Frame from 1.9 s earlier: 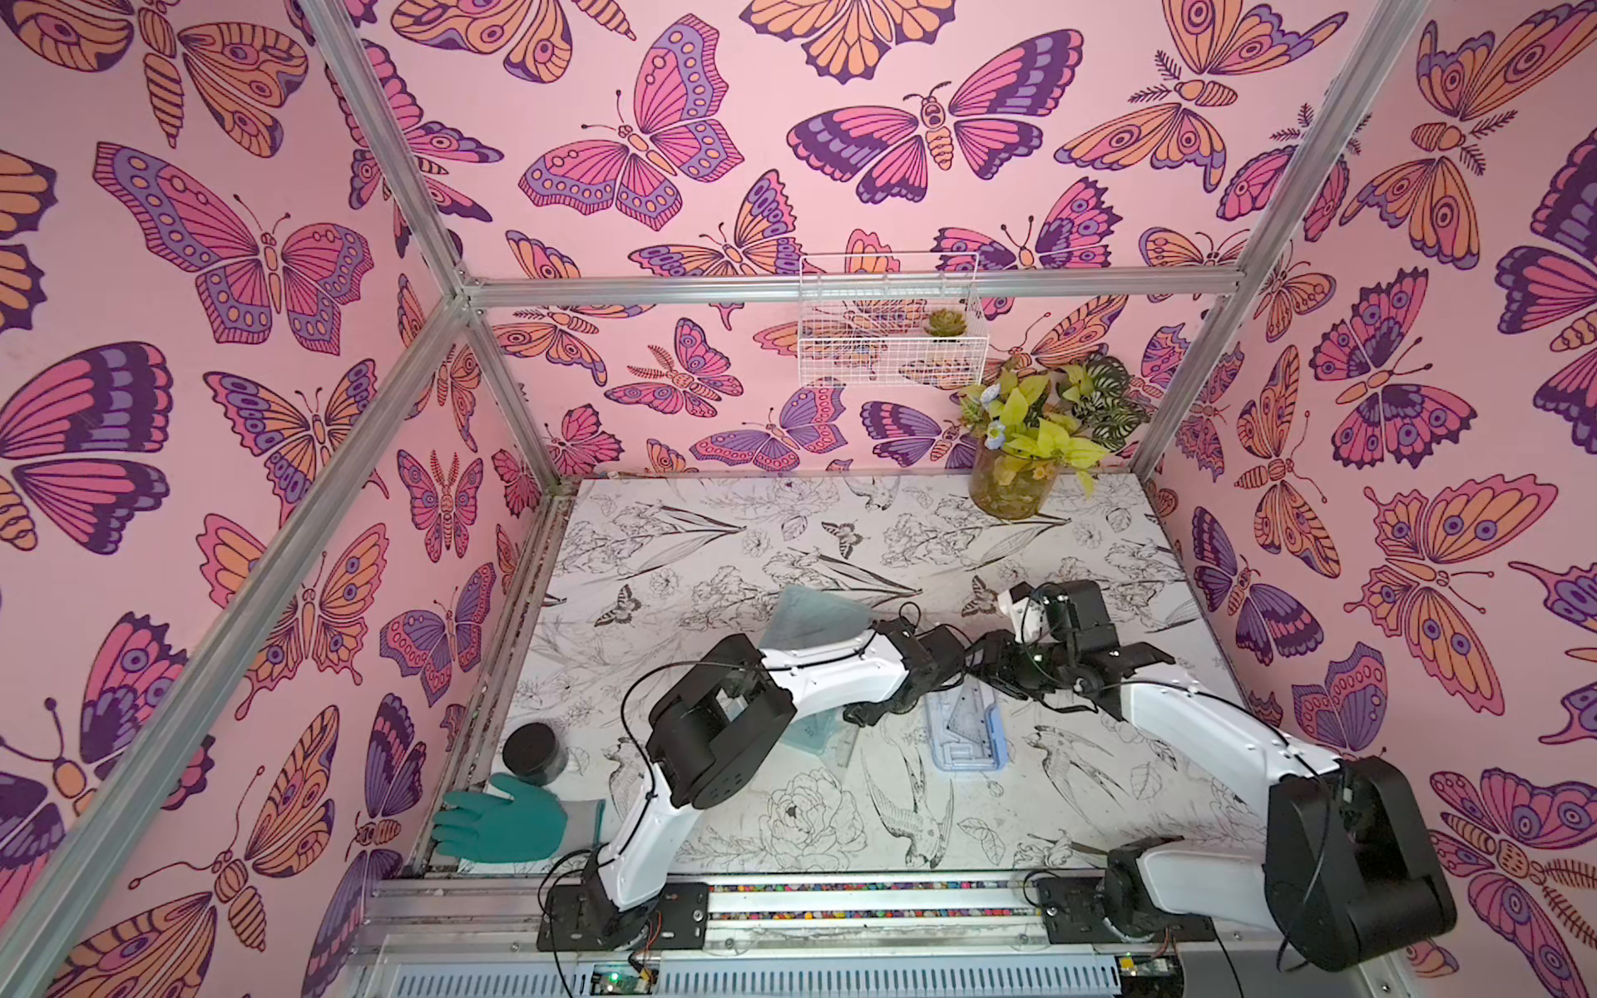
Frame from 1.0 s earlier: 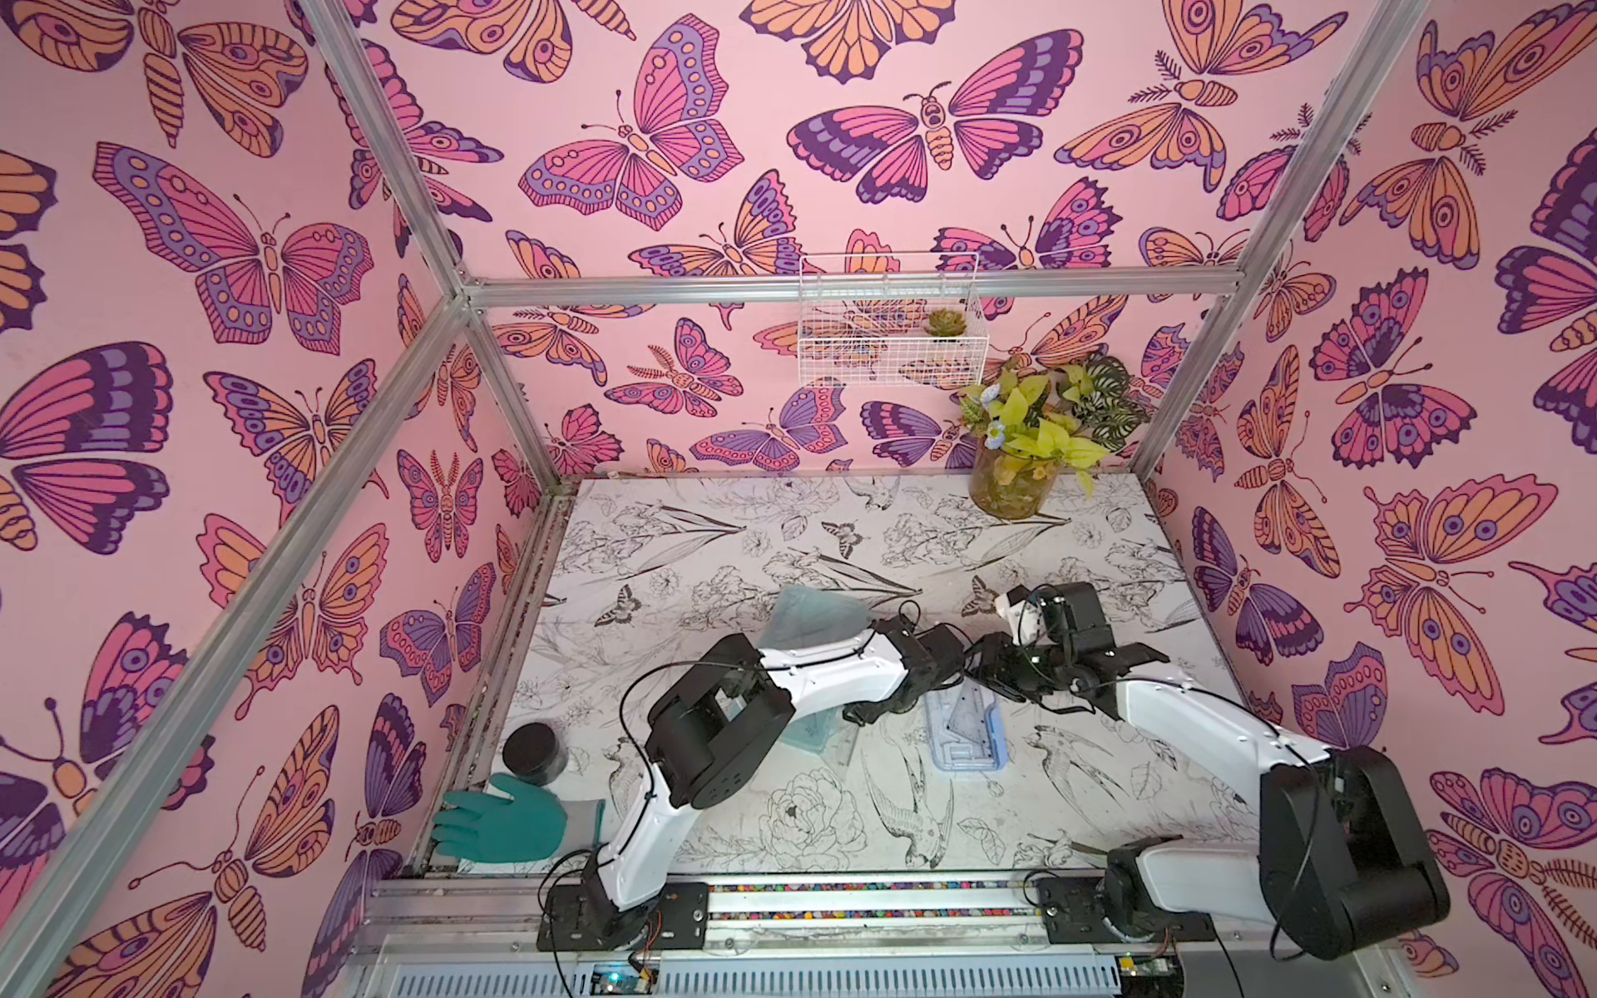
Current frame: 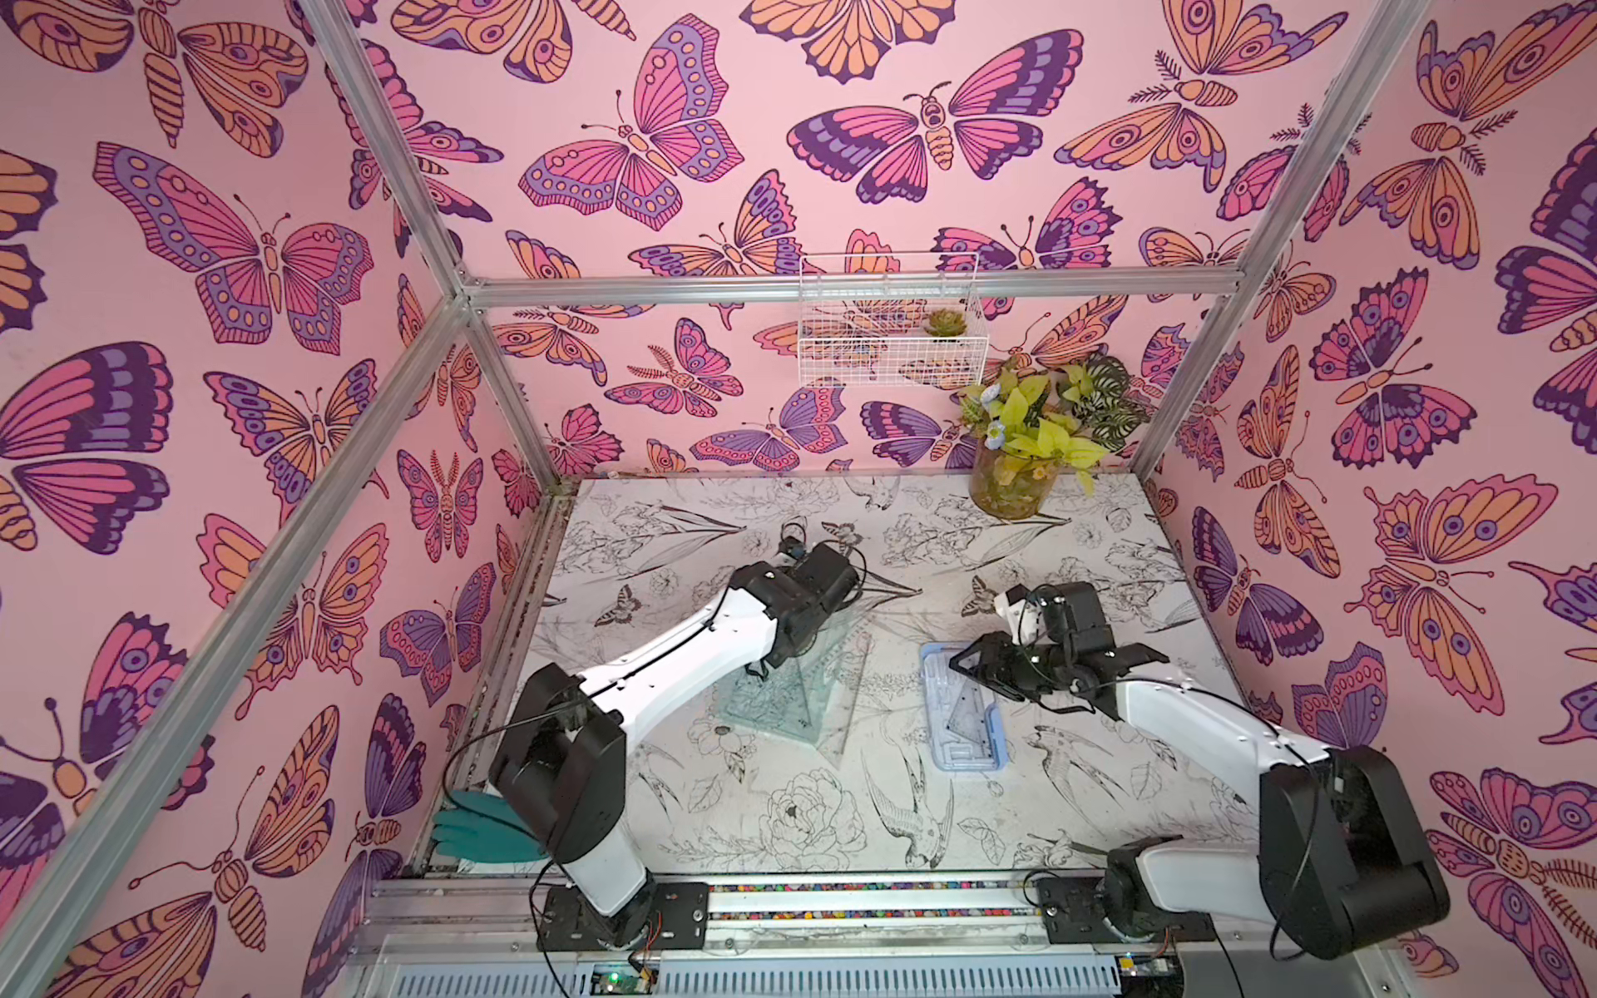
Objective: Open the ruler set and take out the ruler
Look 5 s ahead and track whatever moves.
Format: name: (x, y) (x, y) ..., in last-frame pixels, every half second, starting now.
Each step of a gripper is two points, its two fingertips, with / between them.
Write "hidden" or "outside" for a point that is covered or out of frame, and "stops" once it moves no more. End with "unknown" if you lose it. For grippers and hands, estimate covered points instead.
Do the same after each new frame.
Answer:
blue ruler set case: (963, 709) (963, 709) (963, 709) (963, 709) (956, 710) (928, 716) stops
translucent green pouch: (783, 661) (761, 656) (746, 654) stops
robot's left gripper: (723, 608)/(755, 624) (641, 630)/(688, 634) (620, 609)/(690, 602) (676, 595)/(739, 585) (698, 605)/(757, 599) (691, 606)/(752, 600) (668, 623)/(732, 610) stops
robot's right gripper: (951, 663)/(968, 673) (950, 663)/(968, 673) (939, 674)/(959, 682) (964, 662)/(1005, 667) (941, 681)/(983, 683) (920, 694)/(963, 694) (853, 691)/(892, 684) (829, 707)/(865, 701) (827, 706)/(856, 701) stops

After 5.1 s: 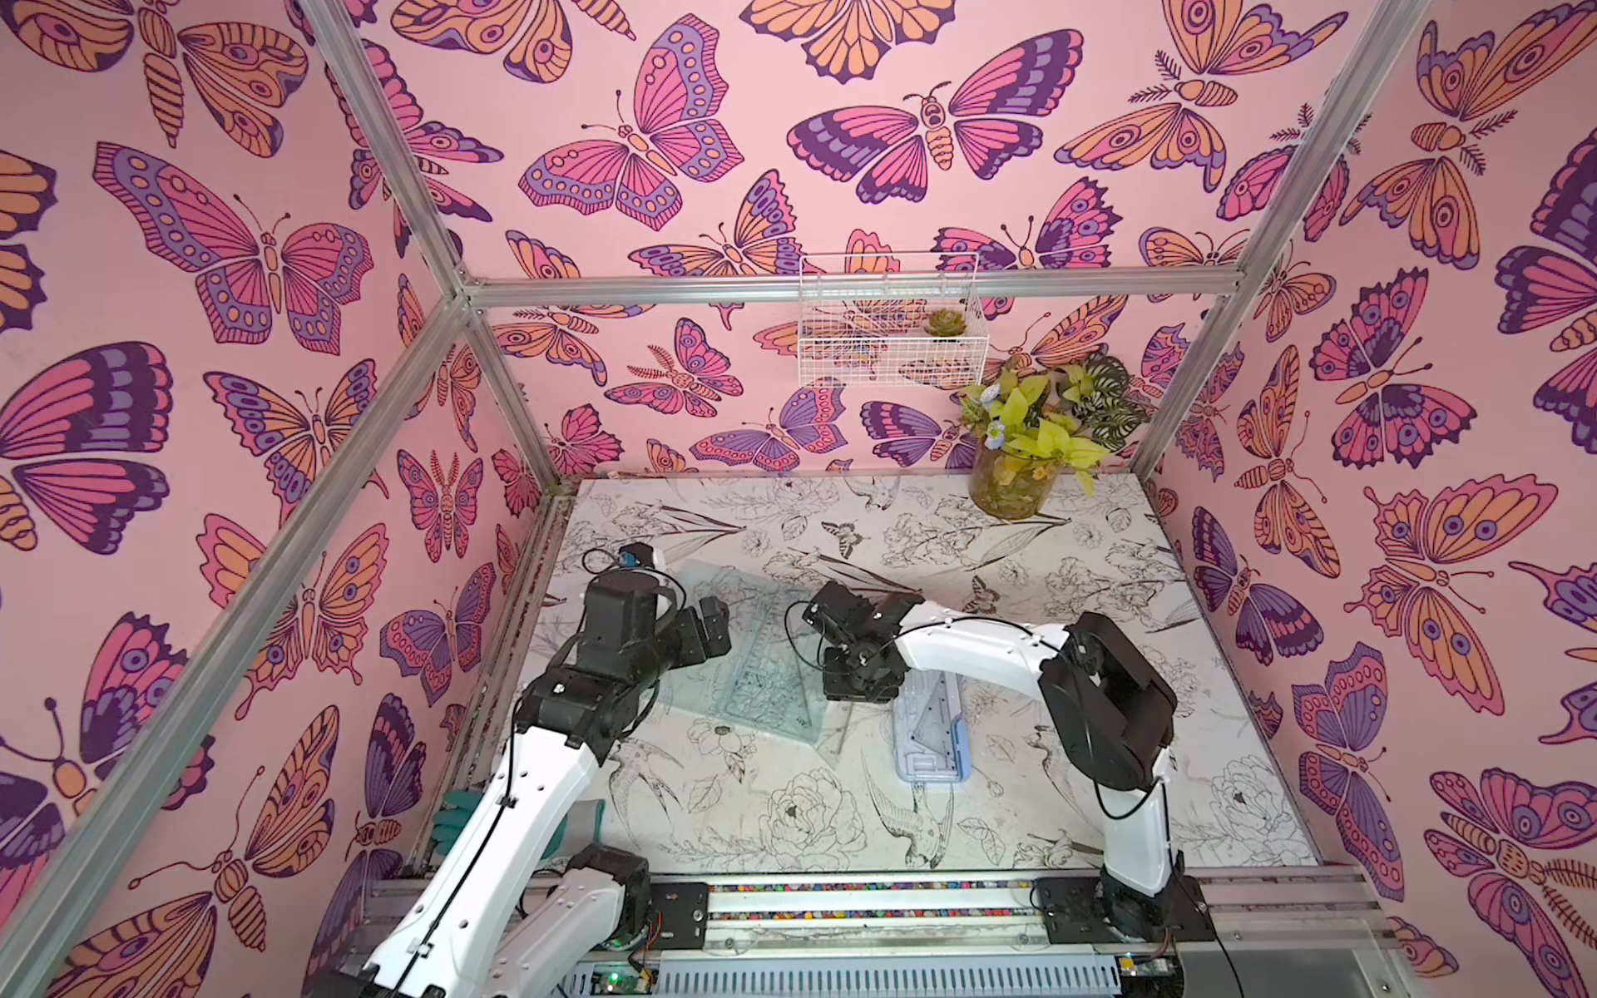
blue ruler set case: (928, 716) (928, 716) (928, 716) (928, 716) (928, 716) (928, 716) (928, 716) (928, 716) (927, 716) (916, 718) (896, 724)
clear straight ruler: (846, 696) (846, 696) (846, 696) (845, 694) (868, 676) (981, 645) (1001, 639) stops
robot's right gripper: (833, 692)/(860, 694) (839, 698)/(866, 701) (833, 694)/(854, 697) (836, 696)/(850, 697) (862, 639)/(876, 642) (985, 610)/(997, 620) (1007, 600)/(1017, 613) (933, 597)/(969, 610) (928, 700)/(976, 702) (897, 710)/(942, 713) (871, 683)/(917, 677)

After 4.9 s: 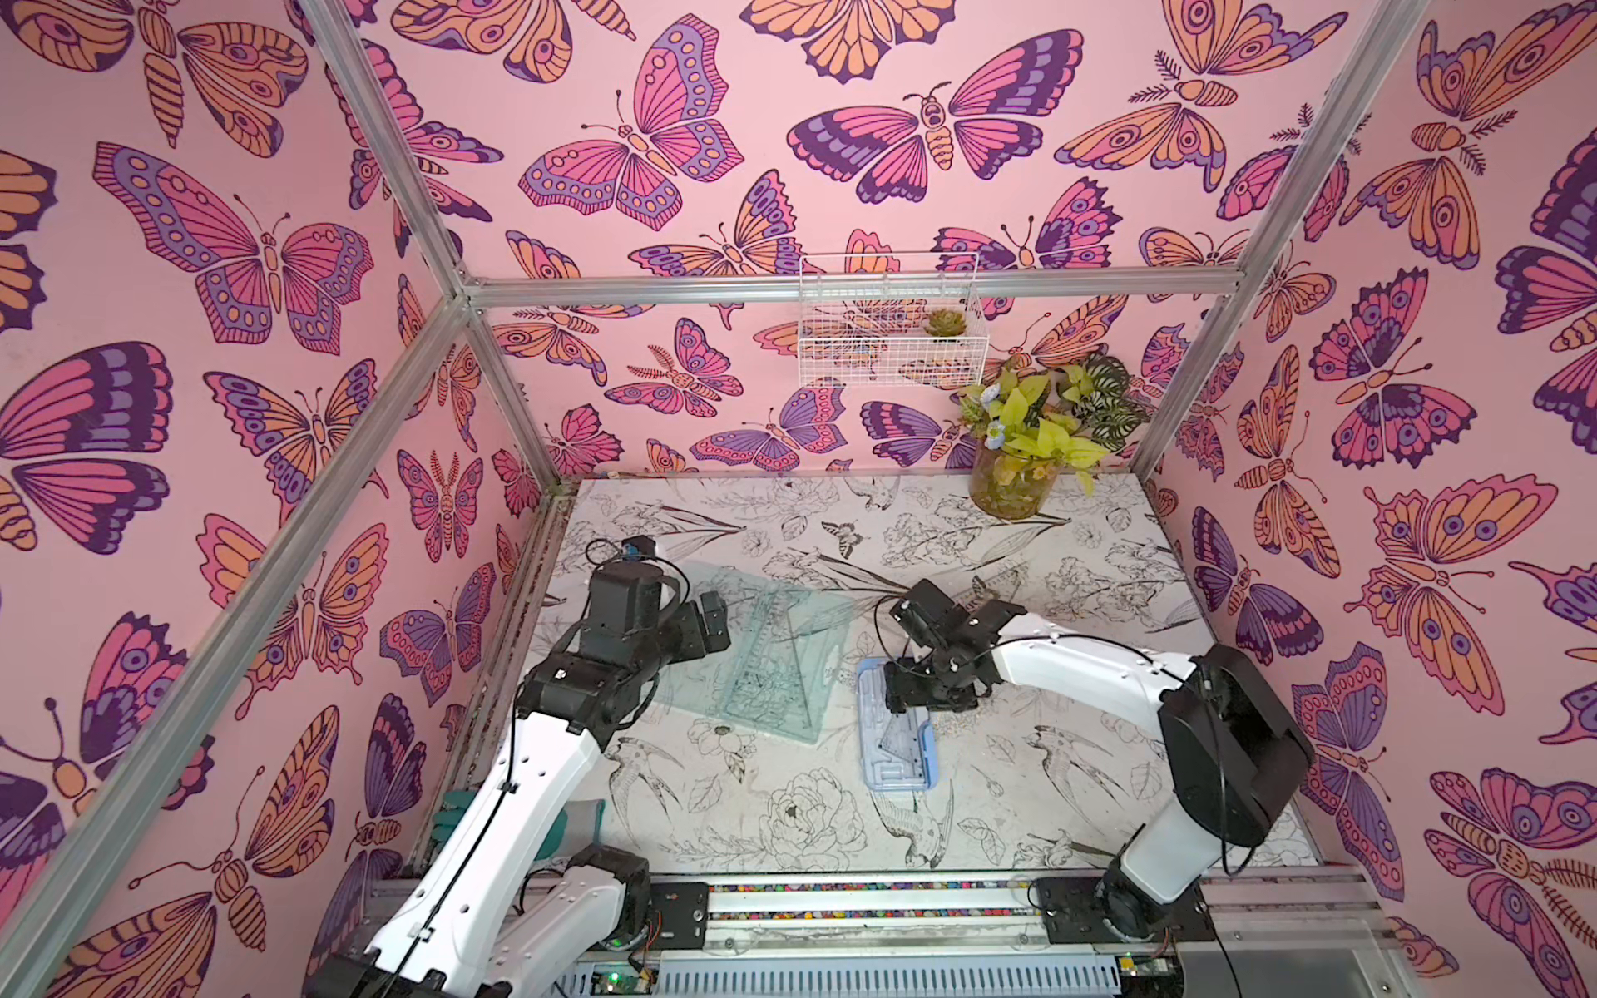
robot's left gripper: (657, 619)/(724, 606) (611, 639)/(681, 614) (590, 641)/(662, 612) (590, 642)/(662, 613) (590, 642)/(662, 614) (592, 642)/(664, 615) (697, 618)/(767, 625) (769, 623)/(834, 645) stops
robot's right gripper: (886, 703)/(933, 702) (795, 657)/(829, 644) (775, 671)/(806, 655) (776, 679)/(796, 668) (782, 674)/(793, 667) (784, 646)/(797, 640) (934, 628)/(949, 628) (1025, 668)/(1043, 675) (962, 666)/(1001, 675) (959, 676)/(990, 681) (997, 687)/(1025, 695)

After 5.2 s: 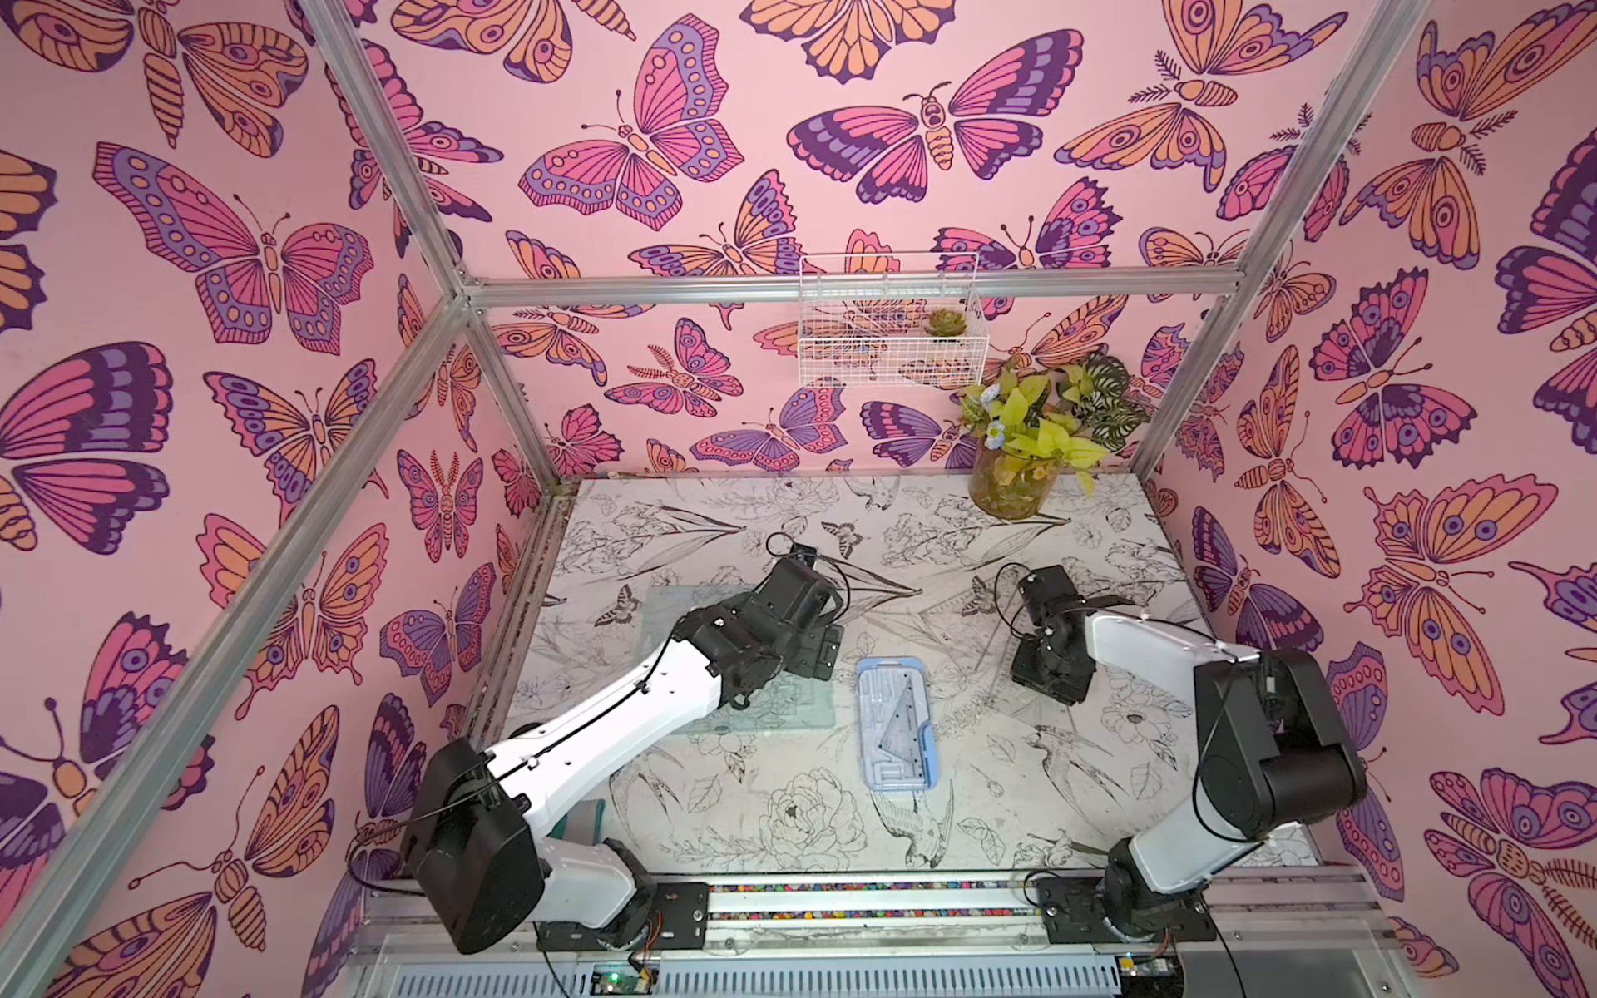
robot's left gripper: (761, 619)/(827, 640) (743, 618)/(810, 620) (789, 653)/(853, 663) (833, 707)/(895, 734) (872, 704)/(934, 730) (869, 690)/(931, 711) stops
robot's right gripper: (1023, 681)/(1051, 693) (1009, 644)/(1046, 663) (986, 667)/(1017, 682) (982, 715)/(1014, 728) (980, 721)/(1015, 735) (962, 752)/(998, 758) (948, 762)/(985, 760) (933, 762)/(970, 755) (932, 763)/(962, 757) (935, 756)/(965, 749) (974, 736)/(1015, 736)

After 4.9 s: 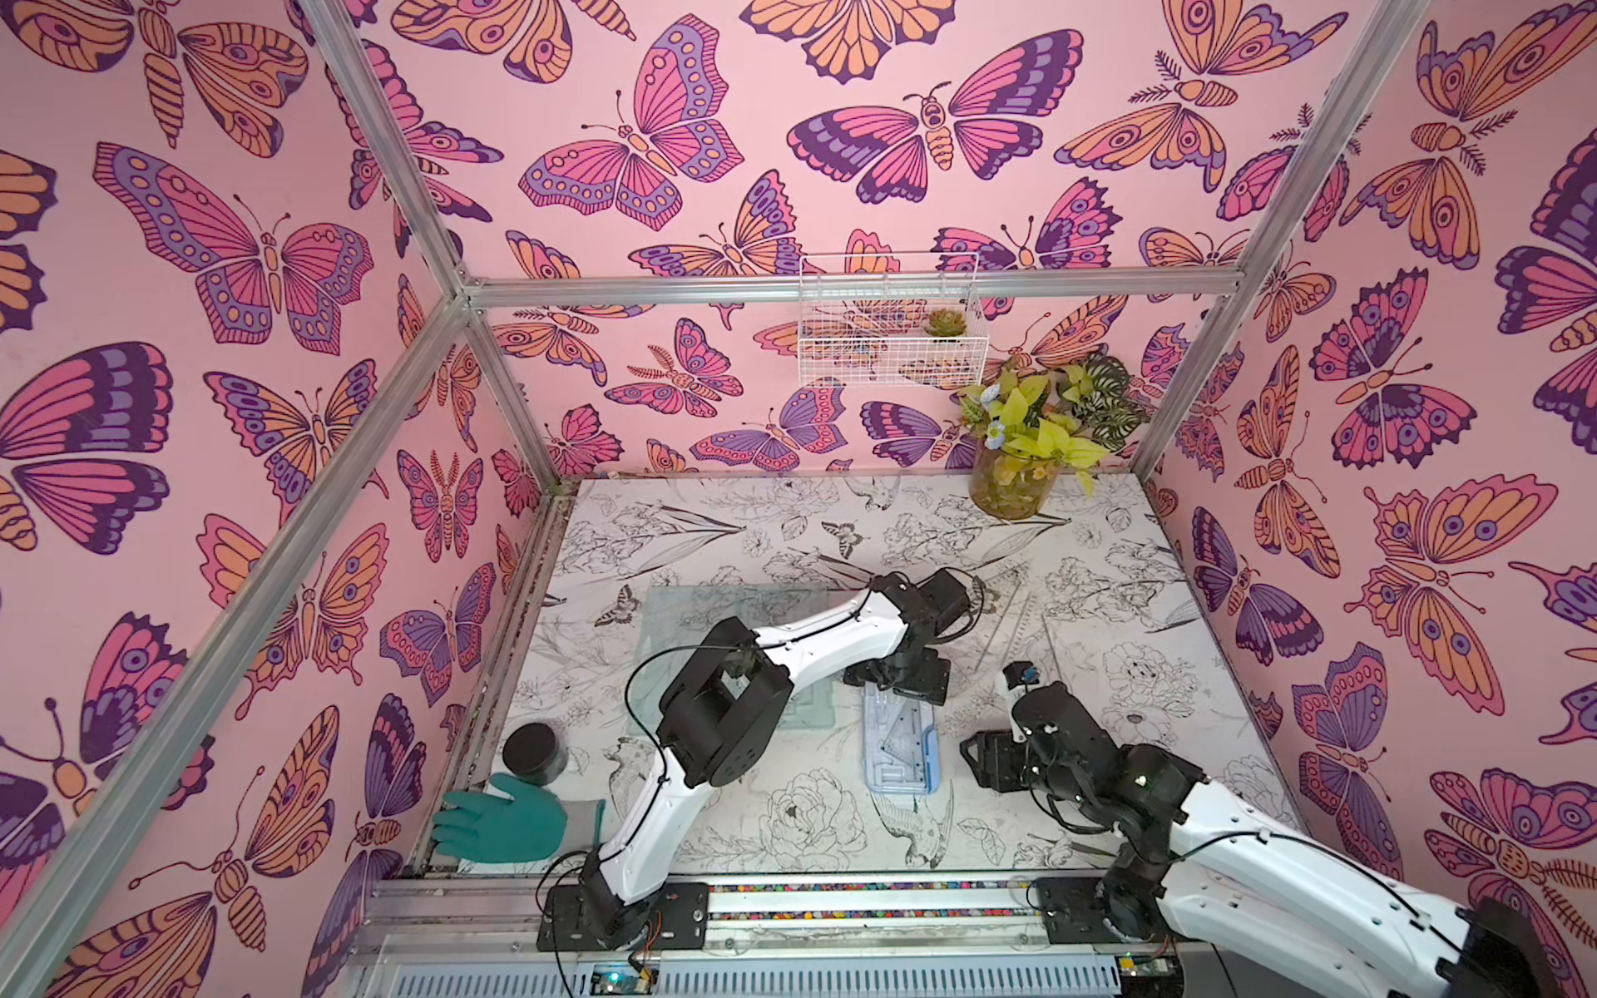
robot's left gripper: (869, 685)/(932, 700) (866, 683)/(929, 697) (896, 671)/(962, 688) (883, 688)/(944, 709) (880, 682)/(941, 703) (867, 689)/(929, 704) (831, 703)/(897, 701) (842, 736)/(889, 717) (875, 722)/(908, 703) stops
robot's right gripper: (961, 748)/(1000, 745) (983, 722)/(1038, 726) (985, 723)/(1043, 729) (963, 763)/(1018, 774) (947, 776)/(995, 780) (964, 751)/(1020, 753) (961, 759)/(1019, 759) (936, 692)/(978, 710) (910, 682)/(946, 706) (906, 675)/(941, 698) (916, 691)/(954, 714)

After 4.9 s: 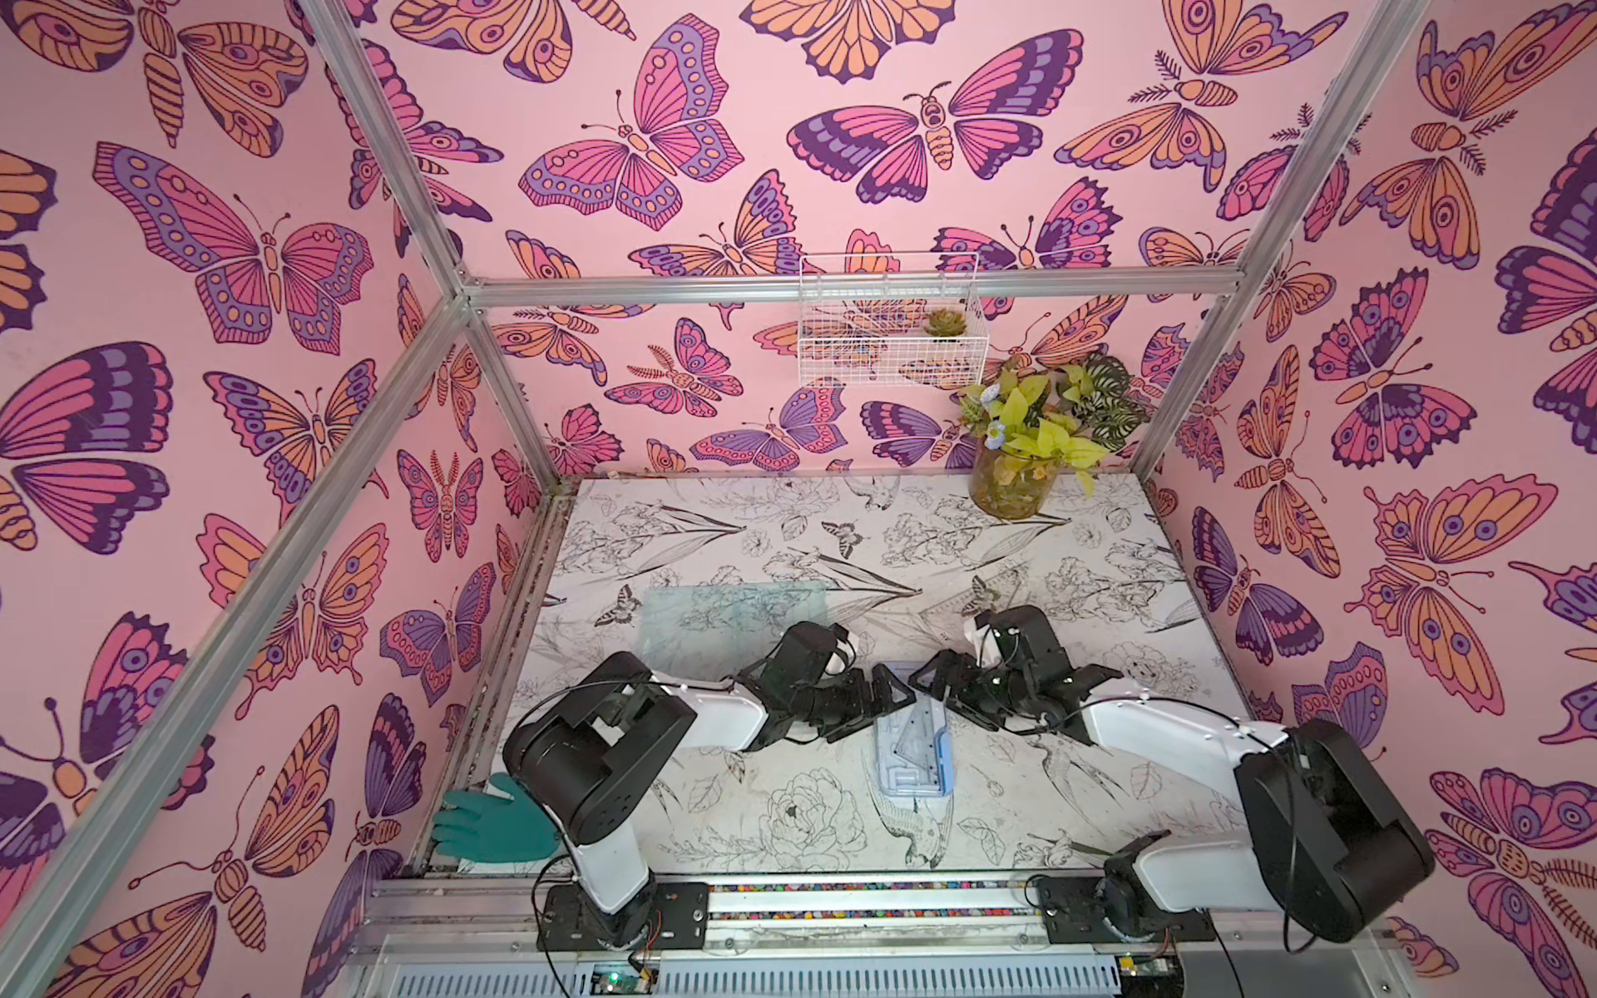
blue ruler set case: (911, 729) (911, 729) (911, 729) (911, 729) (911, 731) (924, 738) (941, 746) stops
robot's left gripper: (873, 721)/(915, 700) (867, 727)/(910, 707) (870, 727)/(912, 704) (876, 724)/(918, 702) (879, 721)/(920, 698) (884, 713)/(925, 691) (897, 707)/(936, 684) (914, 731)/(949, 705) (888, 725)/(933, 706) (880, 729)/(939, 744) (901, 730)/(959, 773)
robot's right gripper: (910, 682)/(945, 704) (930, 716)/(971, 739) (924, 735)/(958, 759) (914, 737)/(944, 759) (911, 740)/(941, 761) (906, 728)/(934, 747) (898, 722)/(927, 739) (894, 709)/(921, 720) (946, 710)/(995, 724) (1017, 691)/(1078, 730) (1035, 691)/(1096, 733)

